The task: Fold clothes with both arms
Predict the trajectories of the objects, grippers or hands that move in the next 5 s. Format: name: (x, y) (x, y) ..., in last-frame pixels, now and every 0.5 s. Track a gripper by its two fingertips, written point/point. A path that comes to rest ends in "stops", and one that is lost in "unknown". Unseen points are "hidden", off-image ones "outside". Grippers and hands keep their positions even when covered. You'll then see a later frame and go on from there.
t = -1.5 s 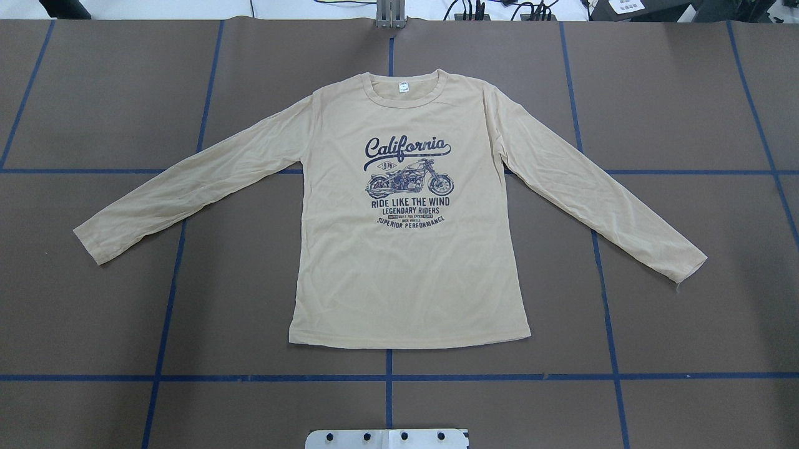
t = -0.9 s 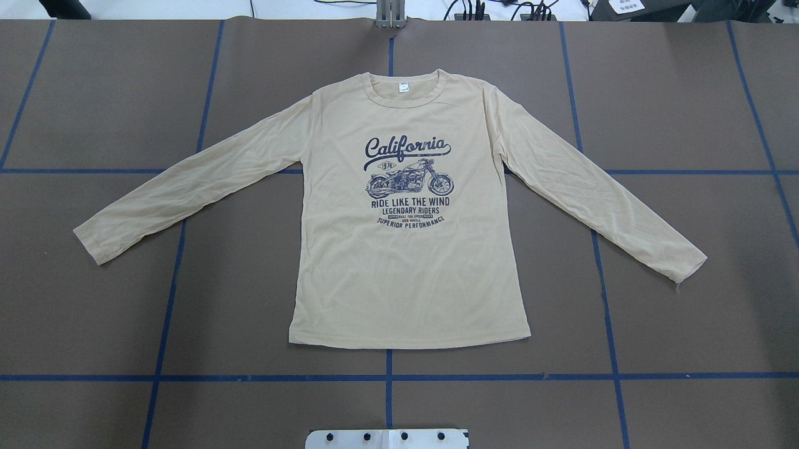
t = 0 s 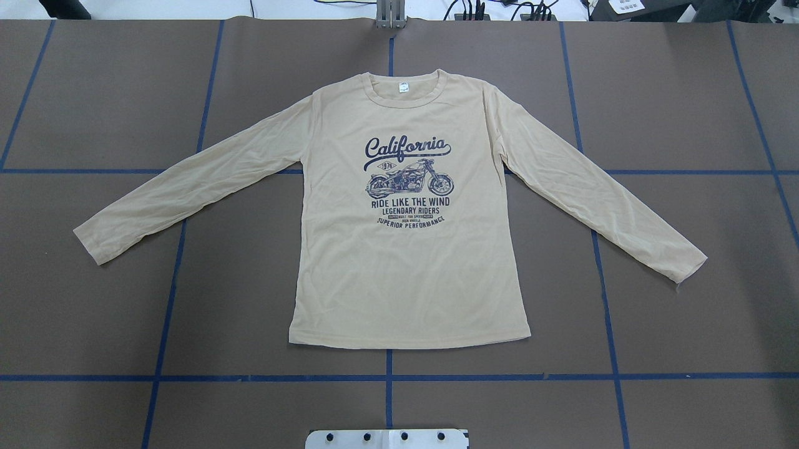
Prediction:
robot's right gripper: outside outside outside (776, 207)/outside (699, 227)/(740, 229) (682, 236)/(712, 237) (685, 247)/(712, 247) (686, 253)/(710, 252) (688, 254)/(708, 254) (692, 252)/(693, 252) (674, 201)/(675, 201)

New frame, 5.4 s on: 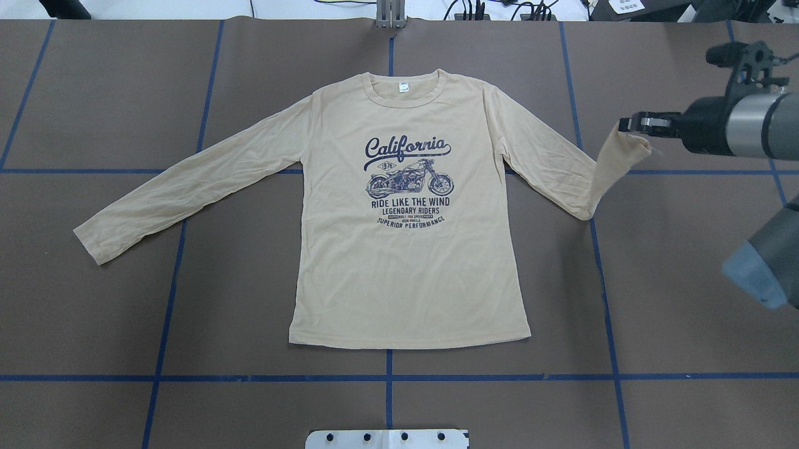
cream long-sleeved shirt: (399, 202) (390, 203) (381, 205) stops
robot's left gripper: outside outside outside outside outside outside outside (14, 165)/(57, 181) (51, 196)/(95, 209) (67, 216)/(108, 230) (83, 230)/(113, 242)
robot's right gripper: (617, 122)/(618, 122) (510, 46)/(511, 46) (378, 27)/(379, 27) (297, 49)/(299, 50) (233, 32)/(272, 50) (276, 19)/(331, 37) (423, 43)/(481, 48) (638, 102)/(694, 93) outside outside outside

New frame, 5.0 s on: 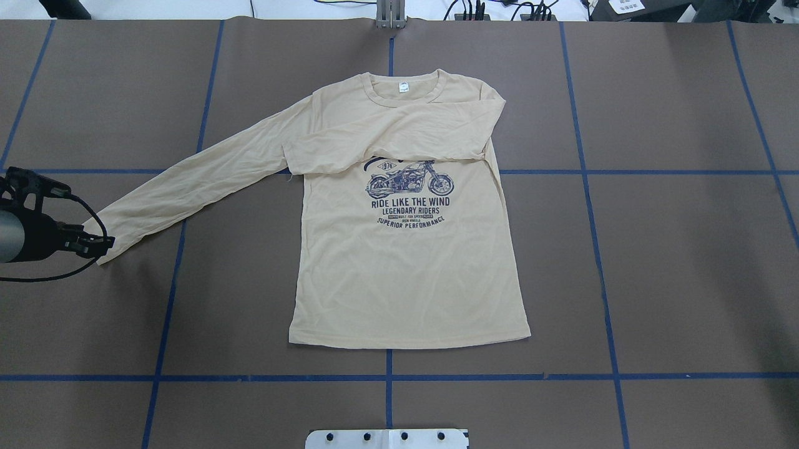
cream long-sleeved shirt: (377, 208) (377, 208) (377, 208) (377, 208) (380, 208) (384, 207) (387, 207) (395, 207) (401, 209) stops
robot's left gripper: (83, 230)/(113, 242) (89, 239)/(114, 249) (89, 245)/(113, 254) (93, 250)/(112, 258) (103, 254)/(103, 254) (101, 229)/(101, 229) (170, 165)/(171, 165) (268, 117)/(269, 117) (393, 105)/(394, 105) (460, 133)/(461, 133) (477, 136)/(511, 135)

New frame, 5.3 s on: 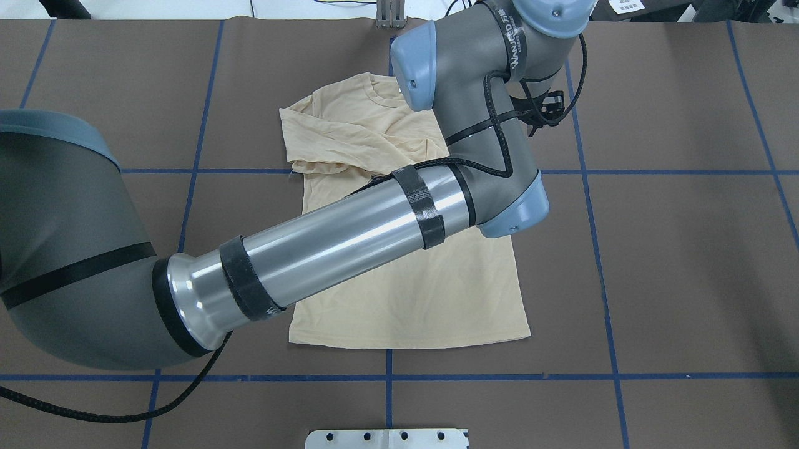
robot's left gripper: (473, 133)/(522, 134) (379, 168)/(430, 175) (273, 219)/(323, 231) (268, 282)/(316, 289) (274, 316)/(316, 322) (283, 322)/(308, 325) (283, 327)/(306, 328) (286, 340)/(309, 340) (295, 344)/(304, 344) (296, 346)/(303, 346) (288, 342)/(308, 343)
robot's right gripper: outside (790, 188)/outside (688, 221)/(739, 228) (607, 276)/(658, 285) (577, 296)/(627, 303) (565, 296)/(614, 302) stops

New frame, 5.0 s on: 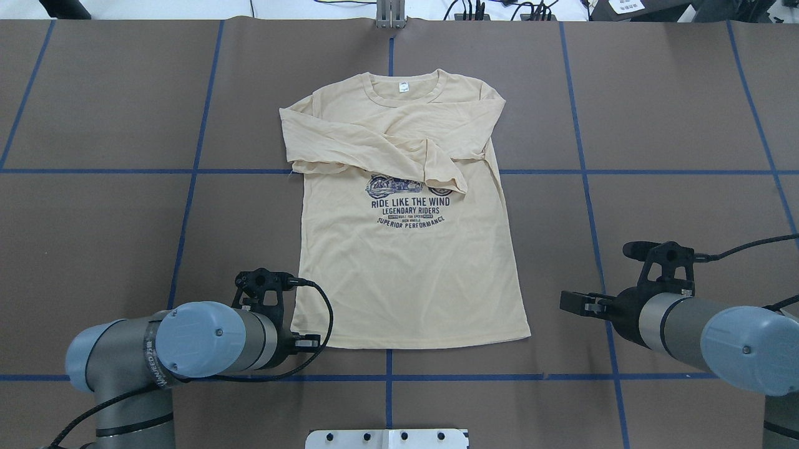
robot's right gripper: (564, 298)/(613, 304) (564, 298)/(613, 304) (562, 300)/(611, 305) (538, 307)/(583, 314) (513, 319)/(545, 325) (509, 328)/(525, 331) (513, 326)/(529, 328) (518, 324)/(538, 327) (518, 328)/(537, 331) (517, 330)/(537, 333) (521, 330)/(530, 331)

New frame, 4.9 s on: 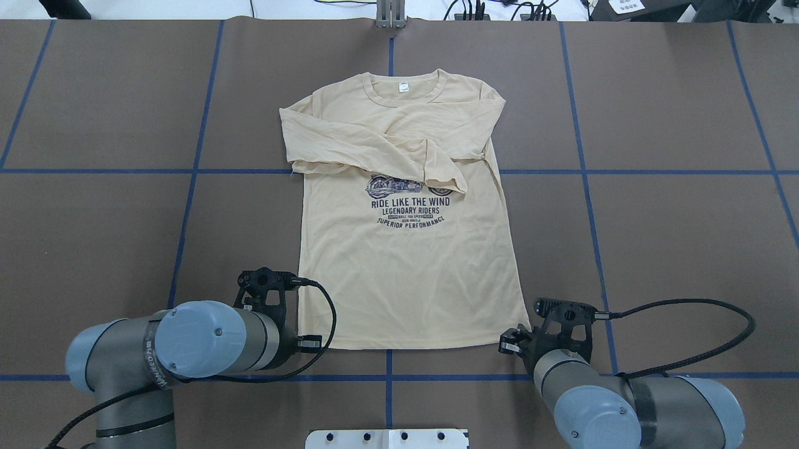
cream long-sleeved shirt: (404, 211) (404, 214) (401, 237) (394, 299) (389, 275) (388, 248) (387, 242) stops
robot's left gripper: (302, 343)/(302, 343) (304, 342)/(304, 342) (294, 360)/(294, 360) (244, 407)/(245, 407) (276, 335)/(276, 335) (259, 219)/(260, 219) (266, 181)/(266, 181) (270, 176)/(271, 176) (257, 163)/(282, 170) (226, 194)/(272, 204) (250, 262)/(291, 266)
robot's right gripper: (518, 330)/(533, 332) (523, 326)/(524, 326) (534, 327)/(535, 327) (569, 393)/(571, 393) (516, 309)/(517, 309) (506, 212)/(507, 212) (493, 173)/(494, 173) (483, 160)/(484, 161) (488, 142)/(508, 145) (507, 139)/(552, 141) (524, 139)/(569, 142)

